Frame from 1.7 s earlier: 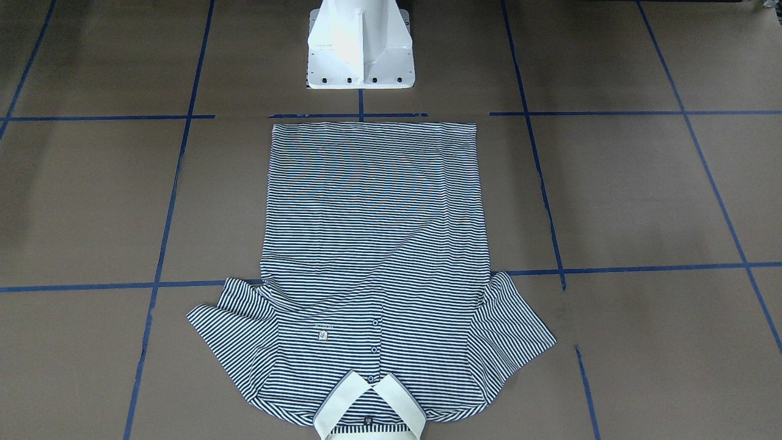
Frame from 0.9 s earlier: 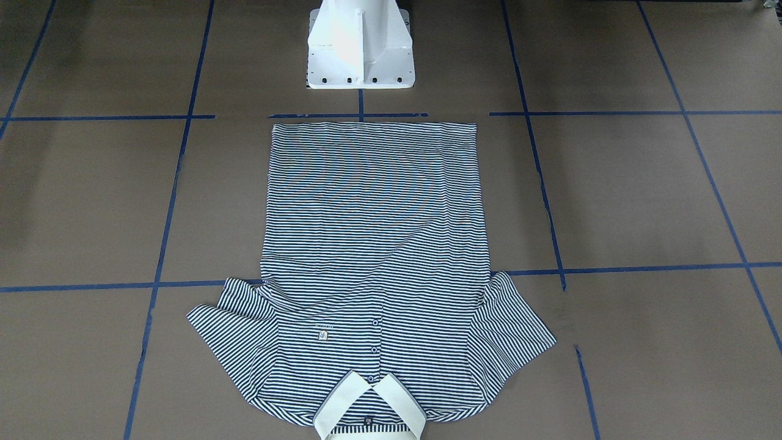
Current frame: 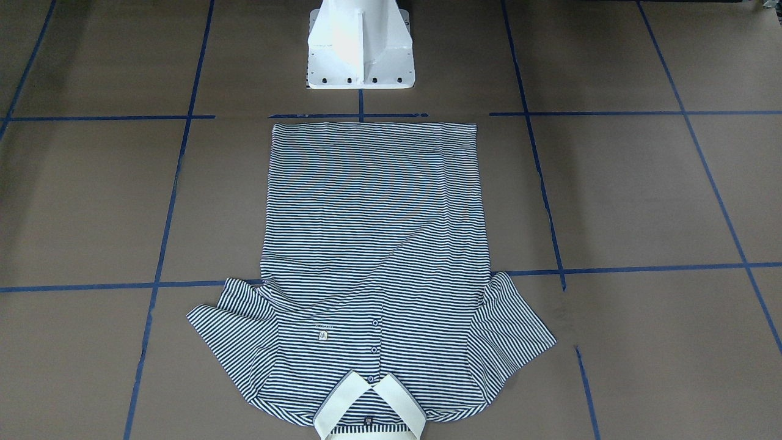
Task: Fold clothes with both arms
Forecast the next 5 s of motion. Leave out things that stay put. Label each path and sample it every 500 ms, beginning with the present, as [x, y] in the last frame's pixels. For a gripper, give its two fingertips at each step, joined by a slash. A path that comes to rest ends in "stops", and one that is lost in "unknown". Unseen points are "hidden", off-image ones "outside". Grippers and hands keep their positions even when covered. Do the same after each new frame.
robot's right gripper: outside outside [123, 332]/[83, 329] [194, 326]/[164, 320] [205, 318]/[179, 313] [205, 317]/[180, 312] [204, 317]/[180, 313] [198, 318]/[188, 316] [196, 320]/[196, 320] [242, 322]/[242, 322] [305, 335]/[305, 335]

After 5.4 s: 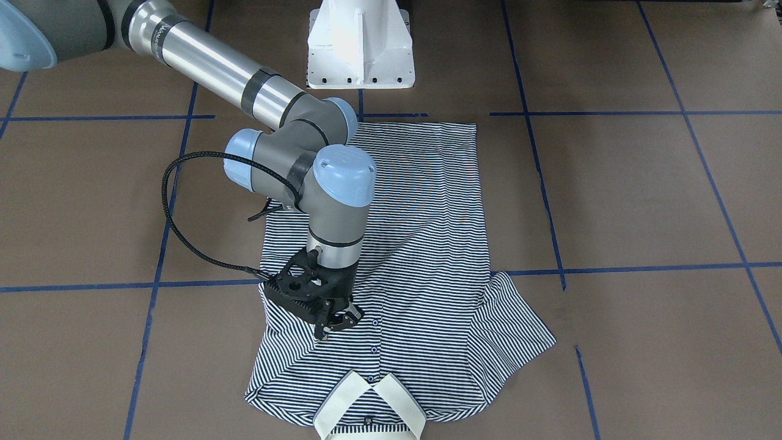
robot's left gripper: outside outside outside outside/[739, 250] [649, 292]/[602, 274] [592, 319]/[564, 316] [574, 337]/[552, 336] [562, 341]/[542, 340] [560, 342]/[543, 341] [547, 343]/[546, 343] [517, 338]/[517, 338]
robot's right gripper: [325, 335]/[325, 335] [342, 337]/[334, 333] [355, 343]/[315, 327] [271, 338]/[216, 328] [134, 320]/[72, 324] [69, 301]/[10, 312] [65, 299]/[6, 310] stops

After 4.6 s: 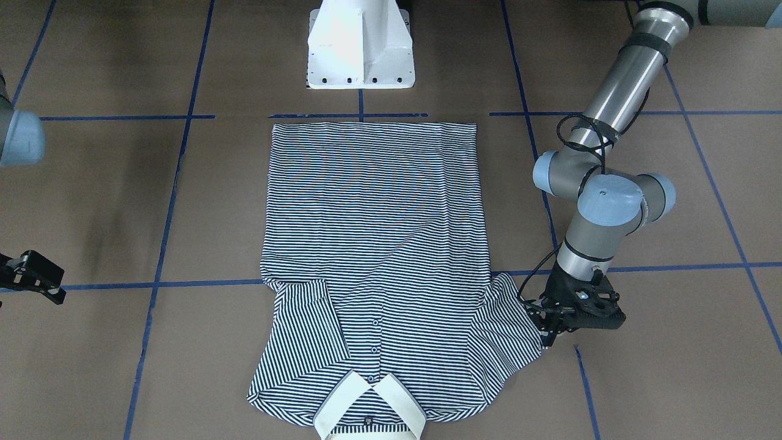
robot's left gripper: [545, 343]/[544, 343] [508, 335]/[507, 335] [428, 318]/[427, 318] [428, 319]/[417, 319] [456, 281]/[409, 273] [470, 216]/[426, 202] [471, 154]/[432, 144] [465, 125]/[442, 122] [474, 125]/[455, 124] stops
robot's right gripper: [61, 299]/[3, 309] [61, 299]/[3, 309] [61, 300]/[2, 309] [63, 300]/[4, 310] [127, 273]/[75, 281] [258, 185]/[216, 188] [303, 118]/[268, 117] [303, 111]/[271, 109] stops

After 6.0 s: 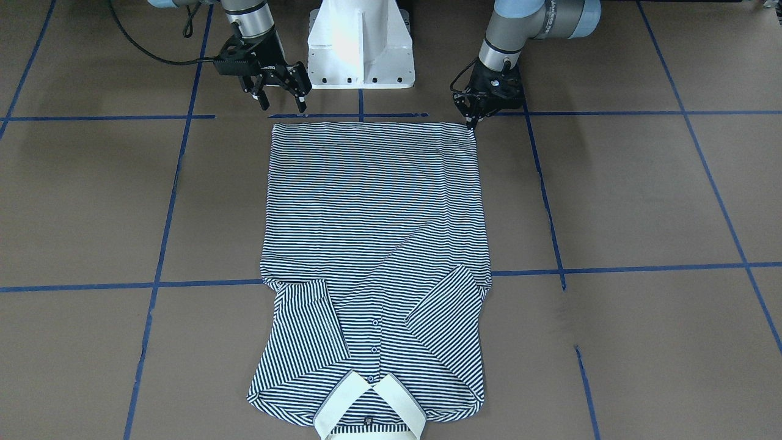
striped polo shirt with white collar: [373, 291] [373, 291] [373, 291] [373, 291] [373, 291] [372, 285] [367, 245] [363, 208] [364, 225] [365, 249] [366, 261]
robot's left gripper: [469, 129]/[468, 129] [466, 127]/[465, 127] [463, 127]/[463, 127] [463, 127]/[462, 127] [463, 127]/[463, 127] [461, 123]/[460, 123] [461, 70]/[461, 70] [465, 36]/[464, 36] [481, 101]/[481, 101] [498, 157]/[497, 157] [495, 232]/[495, 232]
robot's right gripper: [303, 111]/[269, 109] [298, 124]/[268, 122] [293, 131]/[267, 128] [288, 132]/[274, 130] [284, 131]/[281, 131] [279, 127]/[279, 127] [258, 75]/[258, 75] [234, 39]/[234, 39] [252, 89]/[251, 88] [239, 150]/[239, 150] [240, 240]/[240, 240]

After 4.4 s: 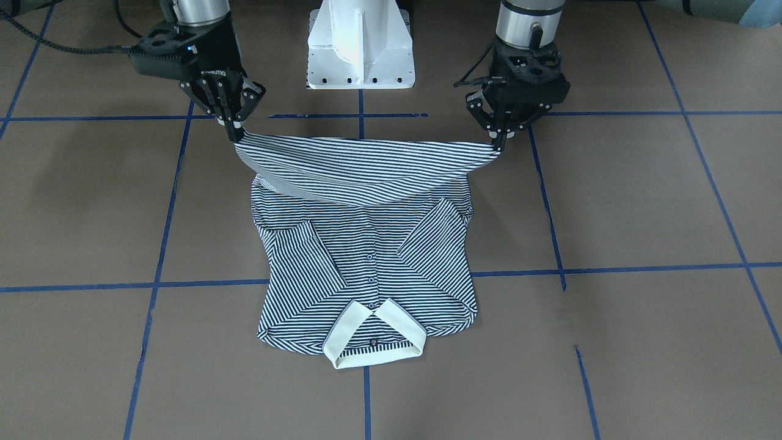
striped polo shirt with white collar: [365, 247] [366, 259] [366, 266] stops
robot's left gripper: [497, 147]/[497, 147] [496, 219]/[495, 219] [496, 280]/[496, 280] [494, 297]/[493, 297] [505, 285]/[486, 281] [523, 243]/[477, 231] [504, 222]/[462, 210] [479, 204]/[453, 200] [475, 200]/[458, 197] [469, 195]/[454, 193] [461, 193]/[458, 192]
robot's right gripper: [239, 137]/[238, 137] [240, 227]/[240, 227] [246, 293]/[246, 293] [243, 305]/[242, 305] [253, 307]/[228, 300] [235, 290]/[186, 286] [224, 285]/[175, 282] [218, 286]/[168, 283] stops

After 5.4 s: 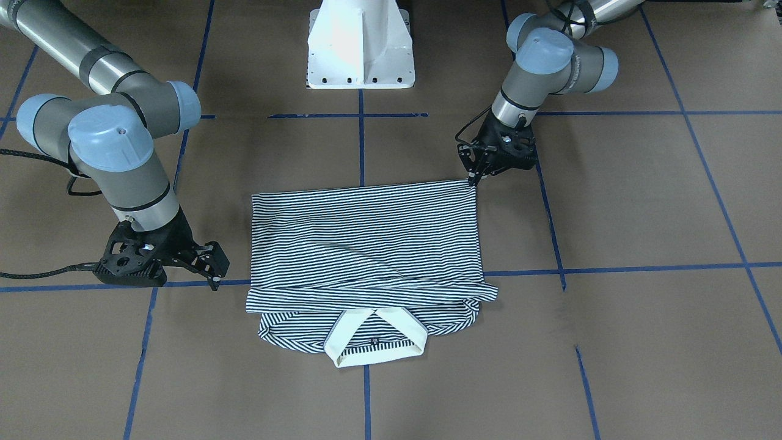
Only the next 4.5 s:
striped polo shirt with white collar: [368, 266] [406, 264] [442, 296] [466, 319] stops
robot's left gripper: [475, 184]/[474, 184] [533, 220]/[533, 220] [575, 331]/[575, 331] [613, 391]/[612, 391] [662, 396]/[611, 383] [666, 390]/[607, 374] stops
robot's right gripper: [216, 286]/[166, 283] [216, 287]/[166, 283] [216, 287]/[167, 283] [216, 288]/[166, 284] [239, 292]/[191, 285] [330, 319]/[293, 306] [375, 321]/[346, 309] [377, 318]/[351, 307] [365, 313]/[364, 312] [349, 301]/[348, 301]

